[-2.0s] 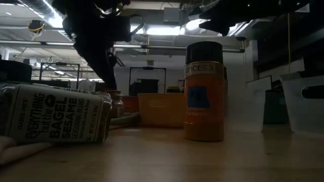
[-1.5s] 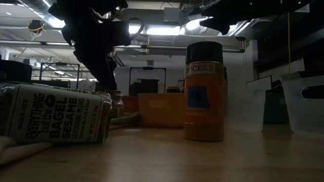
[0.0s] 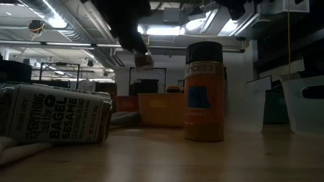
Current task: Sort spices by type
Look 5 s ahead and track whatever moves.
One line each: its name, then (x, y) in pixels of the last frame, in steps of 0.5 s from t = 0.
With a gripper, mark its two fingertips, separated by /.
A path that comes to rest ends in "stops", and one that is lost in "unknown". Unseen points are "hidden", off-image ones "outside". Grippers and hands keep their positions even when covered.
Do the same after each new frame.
small glass jar of reddish spice: (143, 59) (141, 82) hidden hidden hidden hidden hidden hidden hidden hidden hidden
small glass jar of brown spice: hidden hidden hidden hidden hidden hidden hidden hidden (298, 64) (223, 13) (159, 34)
robot's left gripper: (146, 59)/(146, 55) (143, 86)/(145, 85) (147, 101)/(149, 101) (146, 101)/(149, 101) (146, 101)/(149, 102) (146, 101)/(149, 101) (147, 98)/(150, 98) (152, 84)/(156, 82) (147, 54)/(149, 49) (128, 37)/(126, 29) (112, 32)/(106, 19)
robot's right gripper: outside outside outside/(282, 24) outside/(301, 70) outside outside/(323, 101) outside outside/(323, 98) outside/(284, 54) outside (160, 17)/(154, 19)

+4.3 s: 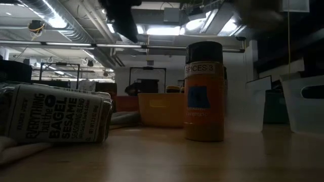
small glass jar of brown spice: (259, 10) (169, 18) (143, 57) hidden hidden hidden hidden hidden hidden hidden hidden
robot's left gripper: (137, 41)/(137, 35) (116, 33)/(111, 23) (102, 41)/(95, 29) (95, 56)/(89, 46) (96, 58)/(90, 48) (94, 59)/(87, 50) (77, 66)/(76, 59) (68, 75)/(60, 70) (41, 55)/(32, 41) (20, 62)/outside (18, 70)/outside
robot's right gripper: outside (176, 5)/(166, 8) (145, 48)/(142, 49) (141, 92)/(138, 91) (142, 98)/(139, 96) (142, 99)/(139, 96) (145, 82)/(142, 83) (168, 74)/(157, 77) (182, 67)/(168, 72) stops

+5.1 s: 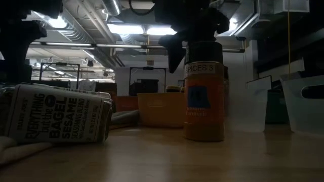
dark green spice tin: (10, 96) (8, 96) (34, 66) (128, 35) (164, 63) (170, 91) (173, 93) (176, 105) stops
robot's left gripper: (18, 75)/outside (17, 86)/(2, 86) (50, 59)/(42, 55) (131, 36)/(130, 31) (166, 62)/(167, 60) (172, 86)/(172, 86) (175, 86)/(175, 86) (176, 85)/(175, 85) (126, 44)/(124, 37) (41, 11)/outside (50, 10)/outside
robot's right gripper: (185, 66)/(171, 69) (205, 36)/(193, 42) (223, 27)/(210, 34) (222, 58)/(211, 61) (213, 59)/(206, 61) (212, 58)/(205, 60) (212, 58)/(205, 60) (212, 58)/(205, 60) (213, 59)/(206, 61) (214, 57)/(206, 60) (209, 47)/(200, 53)

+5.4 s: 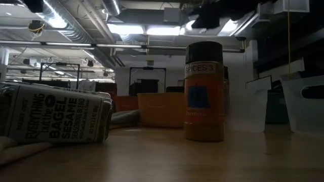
black-capped bottle of yellow-green spice: (62, 108) (62, 108) (62, 108) (60, 108) (59, 108) (61, 109) (68, 110) (73, 111) (77, 111) (85, 100) (119, 47)
robot's left gripper: (41, 14)/outside (45, 13)/outside (42, 65)/(32, 62) (44, 69)/(36, 68) (34, 99)/(24, 105) (40, 112)/(28, 121) (54, 115)/(43, 123) (57, 119)/(49, 123) (61, 124)/(49, 131) (65, 115)/(56, 118) (103, 69)/(105, 61)
robot's right gripper: (208, 13)/(192, 24) outside/(198, 1) outside/(198, 8) outside/(199, 9) outside/(199, 9) outside/(199, 9) outside/(199, 9) outside/(199, 9) outside/(199, 10) outside/(199, 10) outside/(188, 1)

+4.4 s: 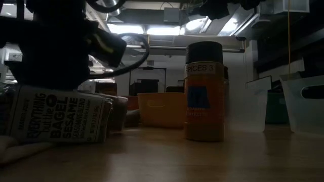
black-capped bottle of yellow-green spice: (78, 111) (113, 58) (146, 40) (162, 34) (168, 37) (171, 39) (175, 37) (193, 32) (201, 31) (214, 29) (226, 26)
robot's left gripper: (62, 123)/(52, 129) (96, 73)/(95, 65) (137, 62)/(143, 47) (159, 48)/(166, 29) (163, 50)/(171, 31) (167, 52)/(175, 35) (174, 49)/(180, 32) (182, 46)/(189, 29) (187, 43)/(194, 27) (189, 41)/(193, 25) (169, 38)/(172, 24)
robot's right gripper: outside/(199, 10) outside/(192, 5) outside/(181, 7) (190, 10)/(183, 15) (196, 27)/(187, 31) (201, 26)/(192, 37) (205, 25)/(195, 37) (193, 26)/(189, 36) (192, 28)/(190, 38) (196, 27)/(194, 33) (218, 22)/(217, 27)

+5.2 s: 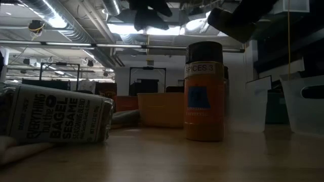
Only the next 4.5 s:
black-capped bottle of yellow-green spice: (231, 25) (232, 49) (237, 60) (232, 78) (230, 95) (229, 103) stops
robot's left gripper: (168, 28)/(170, 16) (168, 20)/(170, 9) (172, 16)/(174, 5) (174, 15)/(176, 3) (173, 15)/(175, 4) (173, 15)/(175, 4) (173, 15)/(175, 4) (173, 15)/(175, 4) (170, 18)/(172, 7) (143, 1)/outside
robot's right gripper: (225, 25)/(226, 28) (223, 50)/(226, 53) (230, 57)/(233, 60) (217, 64)/(221, 67) (209, 81)/(212, 82) (209, 89)/(212, 89) (207, 89)/(213, 89) (207, 88)/(213, 88) (207, 67)/(213, 71) (206, 21)/(204, 32)

